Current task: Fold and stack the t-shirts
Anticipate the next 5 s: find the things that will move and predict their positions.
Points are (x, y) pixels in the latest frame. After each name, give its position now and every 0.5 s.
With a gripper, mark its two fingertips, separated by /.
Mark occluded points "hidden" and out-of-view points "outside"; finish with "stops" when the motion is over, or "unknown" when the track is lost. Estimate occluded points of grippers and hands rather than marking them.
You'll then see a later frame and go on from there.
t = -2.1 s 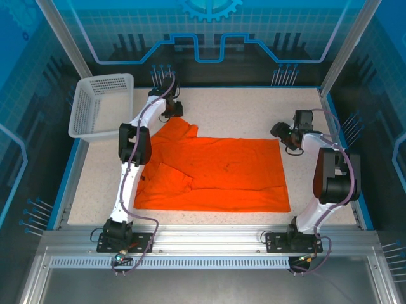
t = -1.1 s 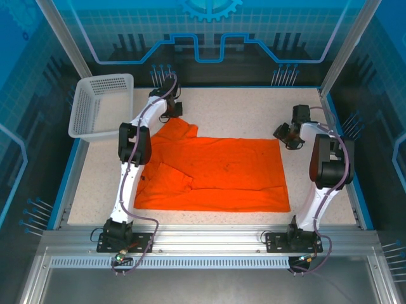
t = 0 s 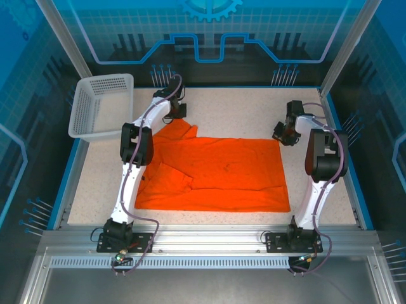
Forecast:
orange t-shirt: (209, 171) (209, 171) (209, 171) (210, 176) (211, 179) stops
robot's left gripper: (178, 116)/(179, 116) (178, 117)/(178, 117) (175, 116)/(175, 116) (165, 135)/(165, 135) (155, 162)/(155, 162) (154, 168)/(154, 168) (140, 167)/(145, 163) (146, 150)/(157, 144) (148, 151)/(152, 149) (140, 154)/(142, 153) (138, 143)/(148, 136)
robot's right gripper: (276, 139)/(278, 141) (276, 139)/(276, 139) (278, 138)/(278, 138) (281, 151)/(281, 151) (283, 156)/(283, 156) (283, 159)/(283, 159) (288, 163)/(292, 167) (268, 145)/(273, 148) (265, 154)/(269, 156) (269, 153)/(274, 156) (250, 138)/(260, 142)

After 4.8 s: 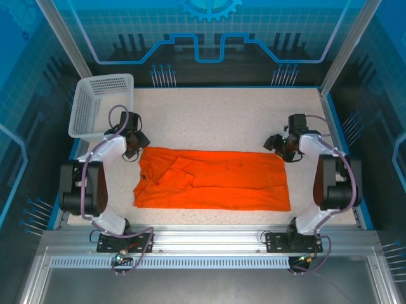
robot's left gripper: (133, 151)/(143, 143) (160, 157)/(166, 154) (161, 162)/(165, 159) stops
robot's right gripper: (267, 148)/(277, 155) (196, 142)/(202, 141) (176, 152)/(182, 149) (176, 155)/(182, 153) (177, 157)/(181, 155) (180, 161)/(180, 160) (181, 161)/(181, 161) (186, 170)/(188, 169) (187, 171)/(191, 169) (175, 157)/(177, 156) (174, 169)/(175, 169)

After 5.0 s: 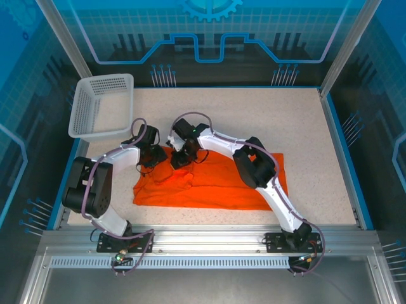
orange t-shirt: (211, 179) (212, 182) (211, 182) (211, 182) (212, 177) (214, 170) (215, 163) (215, 163) (213, 162) (212, 160) (210, 159)
robot's left gripper: (158, 161)/(163, 158) (156, 162)/(162, 158) (148, 163)/(154, 159) (154, 155)/(160, 151) (156, 157)/(161, 154) (177, 129)/(182, 126) (191, 111)/(198, 108) (168, 114)/(181, 107) (171, 140)/(183, 135) (183, 124)/(195, 120) (197, 116)/(209, 112)
robot's right gripper: (174, 169)/(175, 169) (180, 179)/(182, 178) (194, 175)/(197, 174) (242, 147)/(246, 148) (265, 156)/(270, 160) (272, 164)/(277, 170) (258, 172)/(268, 181) (239, 172)/(255, 173) (222, 201)/(237, 198) (199, 196)/(214, 196) (175, 188)/(190, 192)

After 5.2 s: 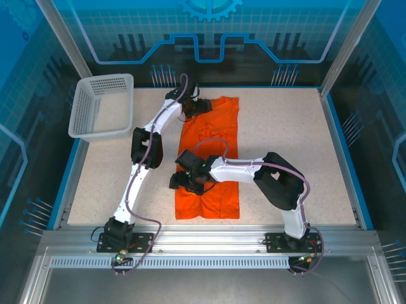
orange t-shirt: (209, 159) (210, 159) (210, 159) (210, 159) (210, 159) (210, 159) (210, 159) (210, 156) (210, 148) (210, 143) (209, 137)
robot's left gripper: (196, 114)/(208, 110) (187, 109)/(201, 103) (175, 110)/(189, 101) (172, 204)/(183, 203) (168, 220)/(177, 217) (175, 218)/(182, 215) (178, 216)/(183, 214) (180, 214)/(180, 214) (181, 176)/(181, 176) (183, 149)/(184, 149) (183, 139)/(183, 139)
robot's right gripper: (175, 188)/(190, 192) (178, 190)/(197, 191) (211, 177)/(227, 180) (245, 208)/(254, 211) (234, 211)/(243, 212) (238, 211)/(246, 213) (241, 213)/(243, 213) (240, 211)/(240, 211) (240, 175)/(240, 175) (235, 145)/(235, 145) (236, 140)/(236, 140)

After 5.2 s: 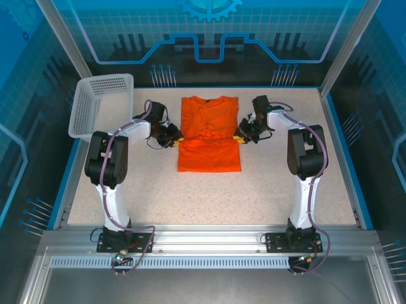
orange t-shirt: (209, 135) (209, 135) (209, 136) (209, 140) (208, 156) (210, 161) stops
robot's left gripper: (180, 142)/(182, 140) (174, 133)/(179, 128) (197, 161)/(200, 159) (191, 173)/(195, 171) (177, 199)/(181, 197) (179, 183)/(184, 181) (186, 178)/(198, 172) (188, 167)/(200, 161) (185, 156)/(194, 150) (200, 163)/(205, 161) (192, 168)/(198, 165)
robot's right gripper: (234, 138)/(236, 140) (240, 136)/(245, 141) (223, 162)/(224, 163) (223, 170)/(224, 171) (223, 196)/(227, 198) (233, 182)/(237, 183) (231, 170)/(235, 171) (230, 162)/(233, 163) (227, 152)/(229, 153) (219, 162)/(220, 162) (225, 158)/(230, 161)

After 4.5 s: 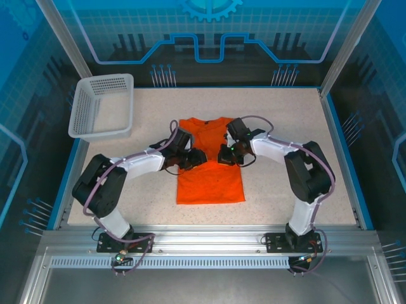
robot's left gripper: (200, 163)/(205, 161) (192, 168)/(198, 165) (184, 164)/(192, 159) (180, 183)/(189, 179) (174, 204)/(183, 199) (176, 204)/(182, 200) (177, 204)/(184, 199) (183, 199)/(187, 195) (179, 197)/(185, 192) (178, 200)/(183, 196) (181, 197)/(181, 197)
robot's right gripper: (219, 162)/(220, 163) (225, 158)/(230, 161) (232, 147)/(238, 150) (242, 183)/(252, 187) (238, 195)/(248, 198) (243, 196)/(247, 197) (242, 193)/(242, 193) (242, 193)/(242, 193) (243, 193)/(243, 193) stops

